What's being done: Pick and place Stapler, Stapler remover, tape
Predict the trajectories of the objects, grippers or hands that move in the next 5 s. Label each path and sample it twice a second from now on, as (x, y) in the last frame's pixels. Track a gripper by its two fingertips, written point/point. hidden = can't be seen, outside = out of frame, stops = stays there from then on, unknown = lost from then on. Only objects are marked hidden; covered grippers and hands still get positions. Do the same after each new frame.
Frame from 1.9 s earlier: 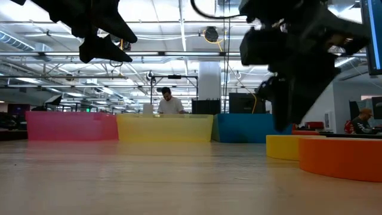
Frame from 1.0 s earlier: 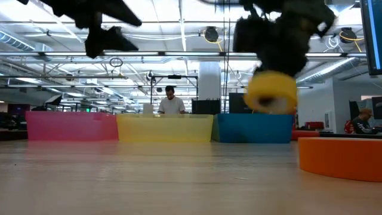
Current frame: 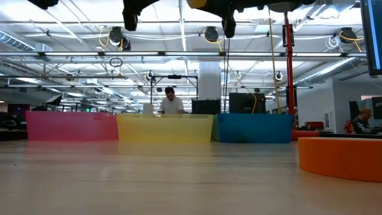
yellow tape roll: (198, 1) (187, 7) (176, 10) (150, 60) (151, 89) hidden hidden hidden hidden hidden hidden
robot's left gripper: outside outside outside (162, 57)/(164, 55) (156, 92)/(158, 91) (159, 119)/(161, 119) (154, 134)/(157, 134) (155, 129)/(167, 127) (189, 64)/(198, 55) (210, 25)/(221, 7) (236, 34)/(254, 8)
robot's right gripper: (191, 1)/(191, 3) (180, 13)/(180, 15) (181, 18)/(182, 31) (226, 4)/(220, 32) (232, 5)/(228, 25) outside/(251, 14) outside outside outside outside/(276, 7) (292, 40)/(286, 51)

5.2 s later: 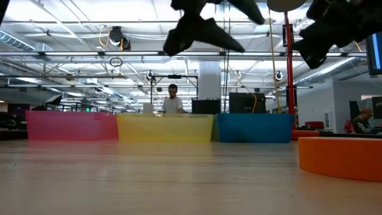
orange tape roll: (347, 158) (347, 158) (347, 158) (347, 158) (347, 158) (347, 158) (345, 158) (332, 142) (228, 57) (178, 76) (177, 112)
robot's left gripper: (245, 47)/(265, 21) (266, 72)/(289, 46) (288, 82)/(319, 53) (276, 110)/(311, 90) (273, 135)/(310, 120) (286, 141)/(326, 124) (272, 176)/(318, 164) (278, 167)/(285, 165) (219, 63)/(222, 62) (175, 75)/(176, 75) (172, 112)/(174, 112)
robot's right gripper: (299, 40)/(293, 51) (305, 50)/(299, 60) (306, 59)/(299, 69) stops

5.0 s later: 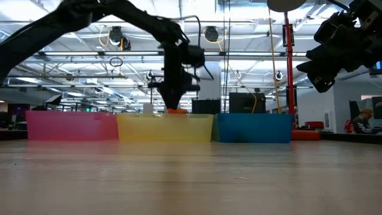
robot's left gripper: (172, 112)/(174, 112) (167, 126)/(168, 126) (162, 131)/(166, 132) (161, 122)/(169, 124) (169, 73)/(180, 70) (170, 11)/outside outside (170, 11)/outside (165, 30)/(170, 9) stops
robot's right gripper: (306, 60)/(300, 70) (307, 60)/(300, 70) (307, 59)/(300, 70) (307, 59)/(300, 70) (306, 57)/(300, 68) (304, 34)/(296, 46) outside/(315, 9) outside outside outside outside

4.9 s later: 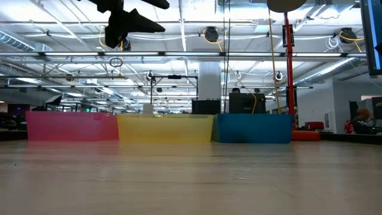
red tape roll: hidden hidden hidden hidden (290, 35) (222, 15) (192, 60) (191, 93) (193, 114) (192, 115) (190, 115)
robot's left gripper: (165, 29)/(171, 7) (165, 30)/(170, 8) (165, 33)/(171, 12) (162, 34)/(165, 12) (131, 28)/(127, 5) (108, 25)/(97, 2) (115, 35)/(108, 15) (123, 44)/(120, 27) (125, 46)/(123, 30) (124, 47)/(123, 30) (123, 48)/(120, 31)
robot's right gripper: outside outside outside outside (318, 76)/(319, 80) (219, 19)/(220, 21) (193, 65)/(194, 66) (196, 106)/(197, 106) (197, 117)/(199, 117) (194, 117)/(196, 116) (191, 116)/(192, 116)

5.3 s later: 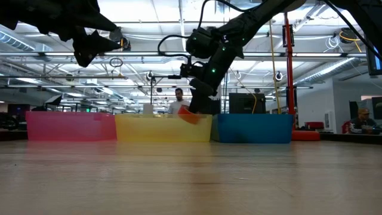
red tape roll: (189, 115) (186, 121) (184, 136) stops
robot's right gripper: (190, 116)/(191, 116) (190, 116)/(191, 115) (185, 110)/(187, 109) (214, 67)/(214, 68) outside outside outside outside outside outside outside

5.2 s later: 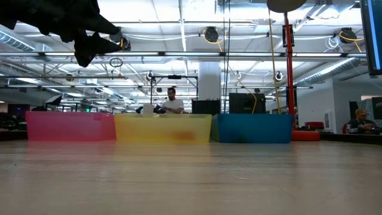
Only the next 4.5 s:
blue tape roll: hidden (362, 69) (266, 39) (209, 39) (207, 90) (197, 140) (199, 142) stops
robot's left gripper: (123, 49)/(121, 33) (132, 17)/outside (145, 5)/outside (189, 4)/outside (202, 18)/outside (181, 54)/(185, 32) (187, 57)/(189, 40) (209, 102)/(211, 99) (204, 128)/(208, 126) (196, 158)/(202, 160)
robot's right gripper: outside (376, 82)/(376, 84) (233, 38)/(234, 40) (212, 33)/(213, 35) (211, 31)/(211, 31) (222, 54)/(222, 54) (220, 57)/(220, 60) (231, 38)/(231, 42) (246, 25)/(246, 28) (256, 28)/(255, 31)

